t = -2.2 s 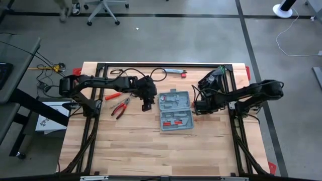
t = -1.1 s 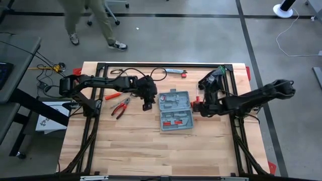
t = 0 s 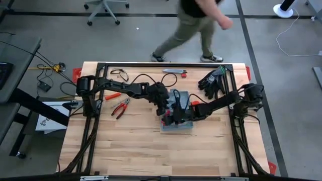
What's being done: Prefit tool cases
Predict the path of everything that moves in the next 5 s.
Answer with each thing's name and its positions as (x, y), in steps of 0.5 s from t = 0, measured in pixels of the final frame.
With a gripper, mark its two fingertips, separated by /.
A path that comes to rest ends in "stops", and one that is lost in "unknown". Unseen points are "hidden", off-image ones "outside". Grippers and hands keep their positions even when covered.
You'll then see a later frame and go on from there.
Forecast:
grey-blue tool case: (176, 111) (176, 111) (176, 111) (176, 111) (176, 111) (175, 111) (175, 111) (173, 111) (171, 111) (169, 111) (168, 111)
red-handled screwdriver: (169, 109) (170, 109) (171, 109) (171, 109) (171, 109) (173, 116) (174, 124) (175, 128) (175, 125) (175, 125) (173, 127)
robot's left gripper: (169, 103)/(169, 108) (168, 103)/(169, 108) (166, 104)/(166, 109) (163, 109)/(164, 114) (163, 109)/(163, 115) (163, 111)/(163, 112) (166, 122)/(166, 124) (167, 130)/(167, 132) (166, 130)/(168, 132) (164, 128)/(166, 132) (157, 127)/(160, 131)
robot's right gripper: (162, 120)/(166, 119) (163, 119)/(167, 118) (174, 112)/(179, 110) (181, 110)/(187, 108) (182, 109)/(187, 107) (182, 109)/(188, 107) (184, 109)/(190, 107) (186, 111)/(191, 108) (189, 120)/(193, 115) (188, 131)/(192, 126) (182, 126)/(185, 122)

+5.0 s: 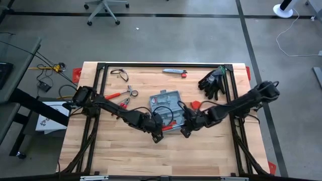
robot's left gripper: (157, 127)/(160, 131) (157, 127)/(159, 131) (160, 125)/(162, 129) (165, 127)/(166, 130) (164, 129)/(166, 132) (164, 129)/(166, 132) (164, 129)/(166, 132) (164, 129)/(166, 132) (166, 128)/(168, 131) (167, 124)/(169, 128) (156, 113)/(158, 116)
robot's right gripper: (182, 126)/(185, 122) (176, 127)/(176, 127) (175, 125)/(175, 125) (176, 127)/(176, 127) (177, 126)/(177, 126) (177, 131)/(177, 131) (176, 127)/(176, 127) (177, 131)/(177, 131) (179, 129)/(179, 129) (178, 127)/(178, 127) (183, 115)/(183, 115)

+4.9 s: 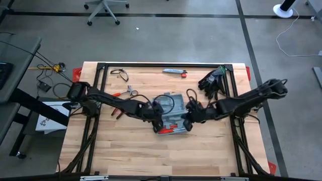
red and black pliers: (121, 108) (121, 108) (121, 108) (121, 108) (124, 109) (140, 113) (157, 116) (170, 119) (170, 118) (169, 117) (171, 107)
robot's left gripper: (160, 116)/(162, 119) (137, 109)/(140, 112) (121, 106)/(125, 110) (118, 108)/(124, 111) (122, 112)/(123, 112) (136, 109)/(137, 109) (158, 117)/(159, 118) (168, 122)/(168, 123) (167, 121)/(168, 122) (167, 120)/(167, 121) (169, 108)/(169, 109)
robot's right gripper: (181, 117)/(181, 117) (190, 117)/(190, 117) (191, 111)/(191, 111) (190, 104)/(192, 102) (190, 101)/(192, 99) (192, 100)/(194, 99) (192, 99)/(195, 97) stops

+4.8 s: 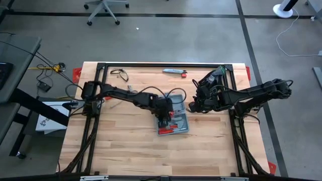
red and black pliers: (169, 114) (170, 103) (169, 100) (168, 102) (167, 106) (168, 106) (169, 106) (169, 107) (168, 107) stops
robot's left gripper: (167, 115)/(168, 116) (168, 102)/(168, 103) (168, 101)/(168, 102) (166, 102)/(167, 103) (165, 111)/(166, 112) (165, 111)/(166, 112) (168, 109)/(168, 110) (167, 108)/(168, 110) (169, 108)/(169, 109) (172, 108)/(172, 108) (172, 104)/(172, 104)

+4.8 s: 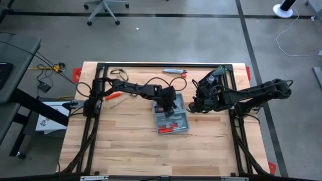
robot's left gripper: (171, 107)/(171, 107) (170, 109)/(170, 109) (169, 105)/(169, 105) (156, 98)/(156, 98) (138, 98)/(138, 98) (137, 90)/(138, 92) (135, 93)/(138, 96) (138, 97)/(138, 97) (156, 98)/(156, 98) (160, 102)/(160, 102) (159, 103)/(160, 103)
robot's right gripper: (194, 97)/(196, 96) (192, 99)/(194, 97) (190, 103)/(192, 102) (184, 109)/(186, 108) (184, 108)/(186, 106) stops

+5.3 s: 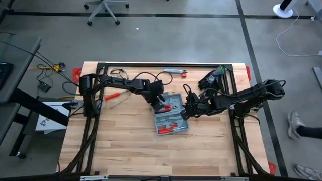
robot's left gripper: (157, 103)/(158, 104) (156, 100)/(158, 102) (158, 101)/(158, 101) (157, 97)/(157, 97) (153, 100)/(153, 100) (156, 101)/(156, 101) (156, 101)/(156, 101) (156, 99)/(156, 99) (154, 96)/(154, 96) (139, 90)/(140, 91) (122, 90)/(125, 94)

